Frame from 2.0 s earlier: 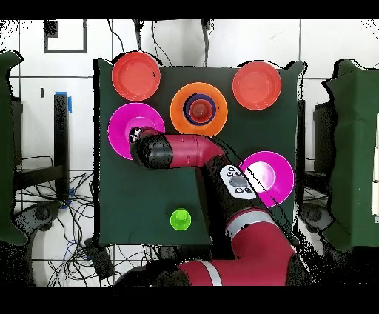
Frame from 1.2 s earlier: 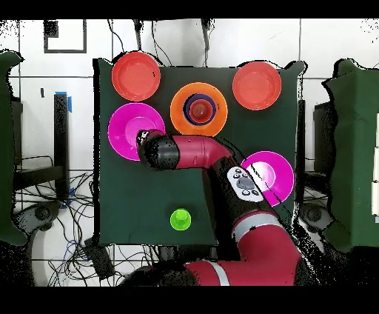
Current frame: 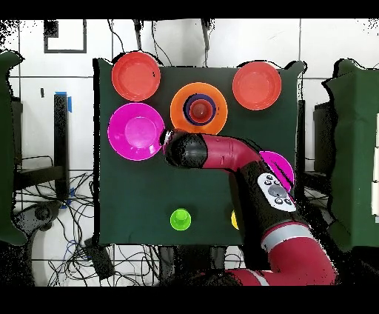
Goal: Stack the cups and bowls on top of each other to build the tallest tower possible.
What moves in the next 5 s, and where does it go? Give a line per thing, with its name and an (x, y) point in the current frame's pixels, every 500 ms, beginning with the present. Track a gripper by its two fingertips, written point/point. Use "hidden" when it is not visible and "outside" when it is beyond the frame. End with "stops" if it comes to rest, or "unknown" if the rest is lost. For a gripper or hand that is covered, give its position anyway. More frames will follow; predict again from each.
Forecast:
gripper: (169, 135)/(180, 138) (168, 137)/(180, 140) (163, 136)/(174, 139) (157, 140)/(168, 142) (154, 141)/(165, 143) (153, 143)/(164, 145) (157, 142)/(157, 142) (156, 139)/(156, 139) (157, 136)/(157, 136) (163, 136)/(163, 136) (161, 137)/(161, 137)

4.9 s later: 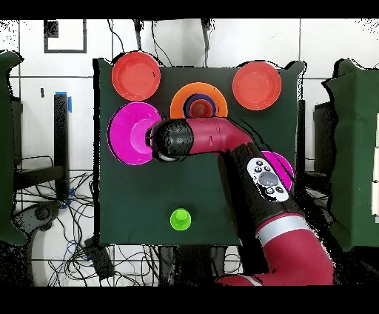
magenta bowl: (136, 133) (123, 127) (114, 118) (113, 110) (125, 99) (140, 89) (150, 86) (157, 86) (165, 82) (175, 76) (185, 72)
gripper: (162, 138)/(162, 138) (150, 131)/(150, 131) (142, 123)/(142, 123) (141, 121)/(141, 121) (153, 111)/(153, 111) (170, 99)/(170, 99) (181, 94)/(181, 94) (186, 94)/(186, 94) (195, 87)/(195, 87) (205, 81)/(205, 81) (215, 77)/(215, 77)

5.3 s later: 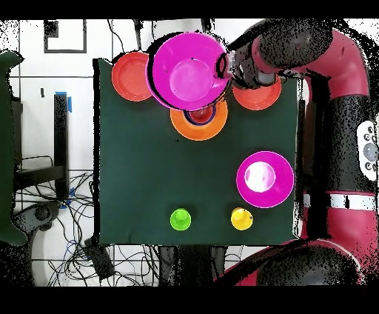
magenta bowl: (189, 71) (194, 71) (197, 73) (199, 73) (202, 76) (206, 82) (210, 91) (210, 100) (210, 105) (212, 109) (211, 113)
gripper: (219, 75)/(219, 75) (224, 73)/(224, 73) (226, 75)/(226, 75) (228, 76)/(228, 76) (230, 78)/(230, 78) (234, 86)/(234, 86) (239, 95)/(239, 95) (238, 105)/(238, 105) (240, 108)/(240, 108) (241, 108)/(241, 108) (239, 112)/(239, 112)

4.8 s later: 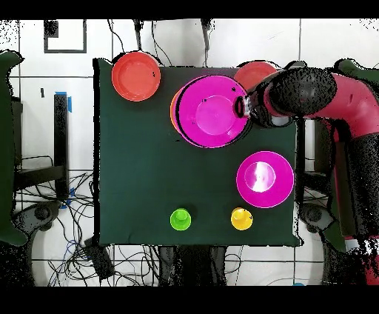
magenta bowl: (212, 111) (209, 115) (208, 115) (203, 112) (195, 106) (190, 98) (192, 99) (198, 107) (201, 105) (203, 103) (205, 104)
gripper: (240, 110)/(240, 110) (237, 114)/(237, 114) (237, 114)/(237, 114) (230, 111)/(230, 111) (222, 107)/(222, 107) (215, 105)/(215, 105) (216, 106)/(216, 106) (221, 103)/(221, 103) (224, 99)/(224, 99) (226, 96)/(226, 96) (228, 97)/(228, 97)

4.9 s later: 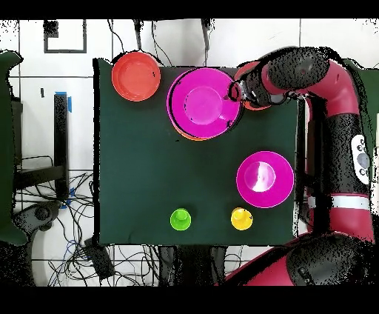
magenta bowl: (204, 103) (208, 109) (211, 113) (210, 120) (207, 123) (205, 125) (204, 126) (205, 133) stops
gripper: (227, 97)/(227, 97) (231, 101)/(231, 101) (234, 107)/(234, 107) (233, 113)/(233, 113) (230, 116)/(230, 116) (228, 118)/(228, 118) (227, 119)/(227, 119) (224, 119)/(224, 119) stops

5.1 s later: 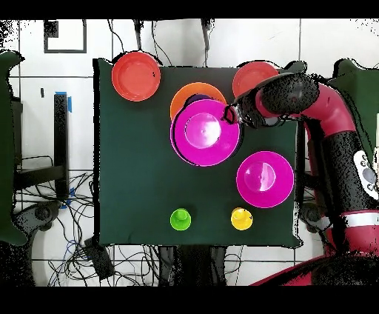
magenta bowl: (205, 132) (207, 122) (212, 125) (222, 131) (223, 132) (202, 104) (202, 113) (201, 111) (201, 112) (206, 126) (206, 126)
dark purple cup: (200, 110) hidden (200, 110) (199, 109) (199, 108) hidden (201, 95) hidden hidden (200, 94) (200, 94)
red cup: hidden hidden hidden (201, 113) (201, 113) hidden hidden hidden hidden (201, 92) (201, 92)
gripper: (224, 118)/(224, 118) (227, 110)/(227, 110) (228, 106)/(230, 105) (224, 107)/(234, 104) (224, 107)/(234, 104) (228, 104)/(228, 104) (228, 104)/(228, 104) (227, 104)/(227, 104) (226, 104)/(227, 104) (221, 105)/(231, 103) (221, 105)/(231, 103)

